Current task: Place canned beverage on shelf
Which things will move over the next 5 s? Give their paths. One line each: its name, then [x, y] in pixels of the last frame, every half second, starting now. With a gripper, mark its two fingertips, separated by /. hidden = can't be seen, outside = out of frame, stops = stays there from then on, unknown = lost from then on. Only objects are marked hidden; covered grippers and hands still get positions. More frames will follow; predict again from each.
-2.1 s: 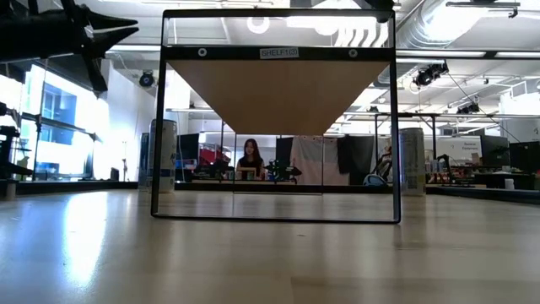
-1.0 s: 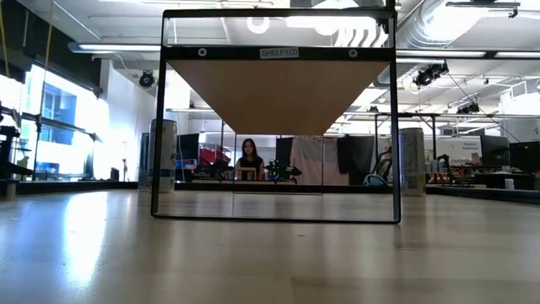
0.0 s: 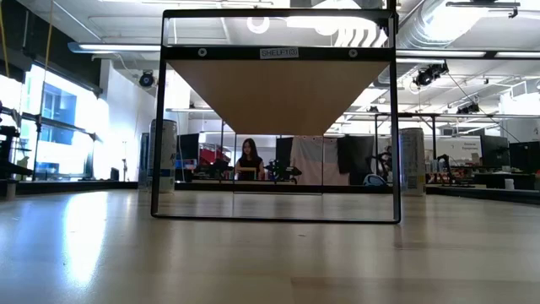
silver and red soda can: hidden hidden hidden hidden hidden hidden hidden hidden hidden [13, 164] [27, 179]
robot's left gripper: outside outside outside outside [84, 4]/outside outside outside outside outside outside outside
robot's right gripper: outside/[340, 13] outside/[341, 16] outside/[349, 32] outside/[352, 39] [345, 24]/[362, 63] [355, 31]/[374, 72] [354, 35]/[374, 74] stops

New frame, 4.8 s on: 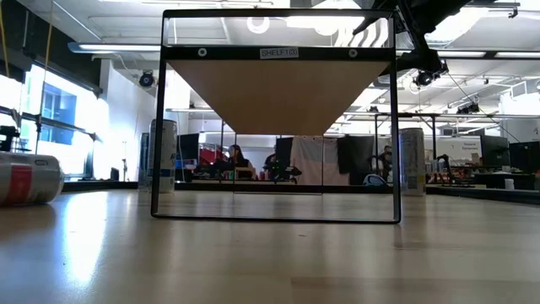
silver and red soda can: [26, 179] [28, 179] [28, 179] [27, 179] [27, 179] [28, 179] [26, 179] [30, 152] [114, 3] hidden hidden
robot's left gripper: outside [43, 48]/[44, 27] [17, 133]/[39, 124] outside/[12, 160] outside outside outside outside [98, 2]/outside outside outside
robot's right gripper: [353, 36]/[374, 75] [354, 37]/[374, 75] [353, 38]/[374, 76] [353, 38]/[374, 76] [353, 38]/[374, 76] [353, 38]/[374, 76] [354, 38]/[375, 76] [353, 38]/[375, 76] [351, 30]/[370, 70] outside outside

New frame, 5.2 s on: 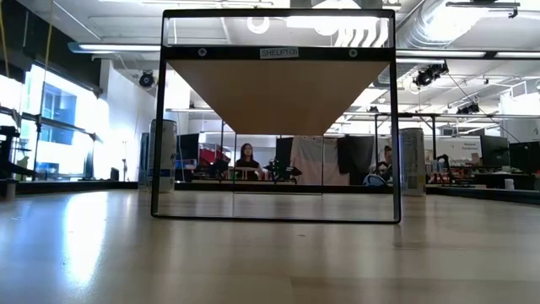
silver and red soda can: hidden hidden hidden hidden hidden hidden hidden hidden hidden [351, 4] [371, 16]
robot's right gripper: outside outside outside outside outside outside outside outside outside outside/[338, 1] [369, 27]/[373, 36]

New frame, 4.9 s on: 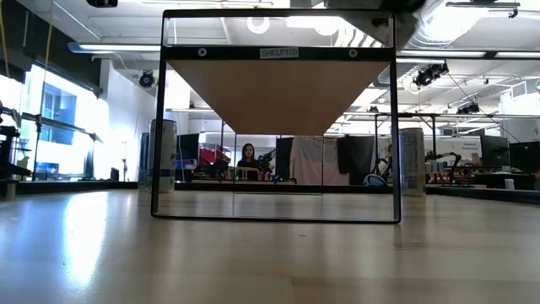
silver and red soda can: [375, 16] [342, 17] [318, 25] [302, 44] [298, 61] stops
robot's left gripper: outside [167, 6]/outside [183, 29]/outside [206, 14]/outside [213, 1]/outside stops
robot's right gripper: [372, 25]/[375, 33] outside/[333, 18] [304, 26]/[310, 46] [287, 66]/[297, 81] [286, 81]/[298, 92] [286, 87]/[298, 99] [287, 88]/[298, 101] [285, 87]/[295, 101] [283, 92]/[298, 104] [285, 84]/[301, 98] [307, 88]/[321, 98]

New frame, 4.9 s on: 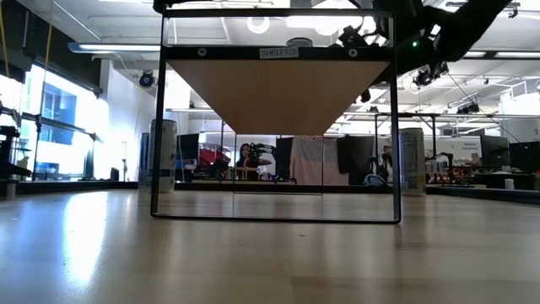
robot's right gripper: [302, 89]/[316, 99] [325, 69]/[340, 93] [327, 50]/[346, 74] [297, 42]/[330, 47] [283, 53]/[317, 57] [271, 54]/[304, 64] [276, 64]/[308, 69] [284, 71]/[315, 74] [287, 75]/[318, 80] [294, 80]/[314, 83] [275, 82]/[290, 85]

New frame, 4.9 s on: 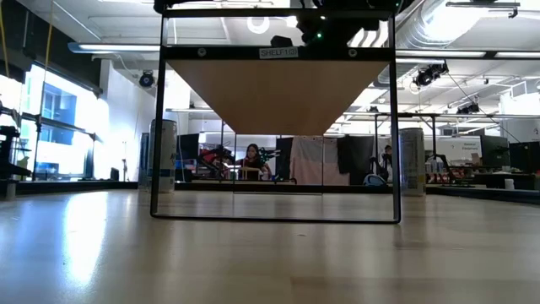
robot's right gripper: [281, 85]/[298, 87] [280, 75]/[291, 80] [280, 68]/[286, 79] [291, 62]/[295, 73] [274, 72]/[278, 80] [275, 75]/[280, 83] [274, 74]/[280, 82] [274, 75]/[282, 85] [282, 69]/[291, 81] [308, 73]/[316, 86] [315, 37]/[326, 64]

